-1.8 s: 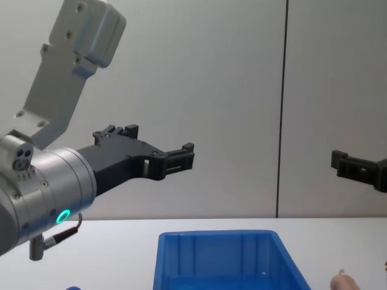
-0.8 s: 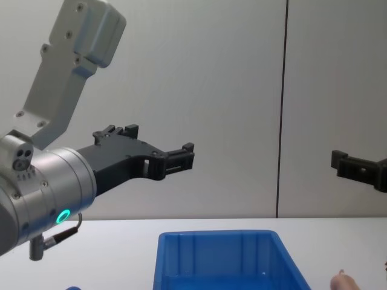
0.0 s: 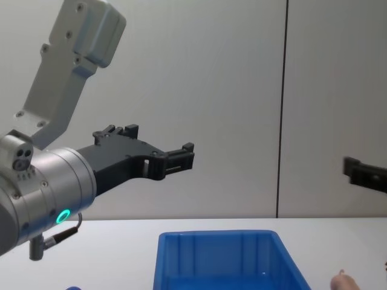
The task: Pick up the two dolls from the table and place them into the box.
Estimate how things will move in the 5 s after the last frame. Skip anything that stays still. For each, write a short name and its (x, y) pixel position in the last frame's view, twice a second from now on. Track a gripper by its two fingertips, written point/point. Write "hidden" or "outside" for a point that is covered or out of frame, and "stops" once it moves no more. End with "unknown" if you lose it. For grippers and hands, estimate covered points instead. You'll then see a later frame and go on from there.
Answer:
brown toy lion: (386, 267) (386, 267) (386, 267) (386, 267) (385, 267) (383, 270) (381, 272) (367, 254) (347, 223) (326, 191) (281, 189)
robot's right gripper: (346, 169)/outside outside outside outside outside outside outside outside (363, 241)/(379, 238) (320, 205)/(335, 201) (269, 207)/(282, 203)

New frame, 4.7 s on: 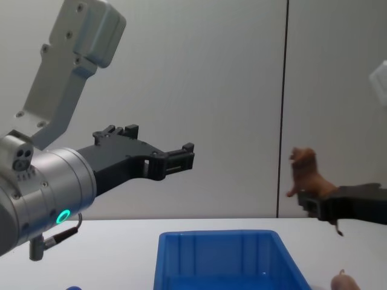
brown toy lion: (312, 184) (258, 207) (208, 273) (198, 282) stops
robot's right gripper: (301, 201)/(315, 197) (251, 215)/(264, 211) (206, 237)/(232, 230) (201, 232)/(239, 222) (251, 196)/(290, 186) (306, 201)/(348, 192) (345, 222)/outside (360, 243)/outside (350, 260)/outside (338, 279)/outside outside

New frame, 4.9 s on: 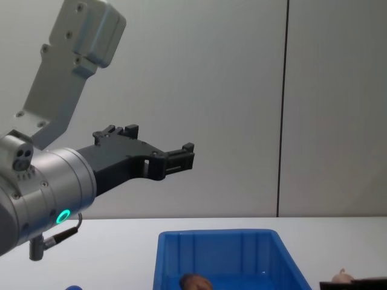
pink toy pig: (345, 283) (347, 282) (341, 280) (336, 275) (332, 253) (301, 216) (261, 231) (224, 272) (223, 279) stops
robot's right gripper: outside/(374, 288) outside outside outside (317, 258)/(334, 255) (284, 218)/(300, 214) (244, 210)/(261, 205) (199, 217)/(231, 207) (208, 209)/(243, 198) (251, 188)/(287, 178) (302, 164)/(344, 157)

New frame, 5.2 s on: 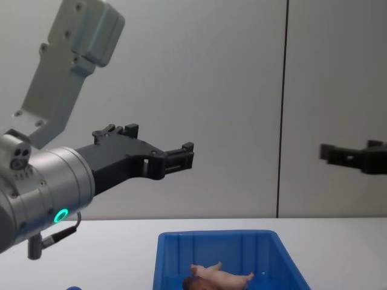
robot's left gripper: (134, 129)/(186, 147) (106, 140)/(158, 158) (67, 190)/(118, 206) (59, 235)/(107, 253) (66, 260)/(111, 280) (61, 282)/outside (57, 284)/outside outside outside outside outside
robot's right gripper: (323, 154)/(368, 149) (378, 134)/outside outside outside stops

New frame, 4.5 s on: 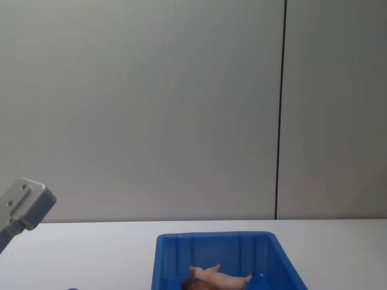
blue round-headed doll: (73, 289) (68, 288) (64, 287) (59, 285) (63, 279) (83, 243) (115, 220) (149, 217) (183, 215) (183, 277) (177, 280)
robot's left gripper: outside outside outside outside (56, 287)/outside (77, 246)/(95, 251) (121, 203)/(134, 208) (166, 217)/(175, 223) (182, 219)/(192, 226) (181, 213)/(208, 231) (168, 204)/(206, 227)

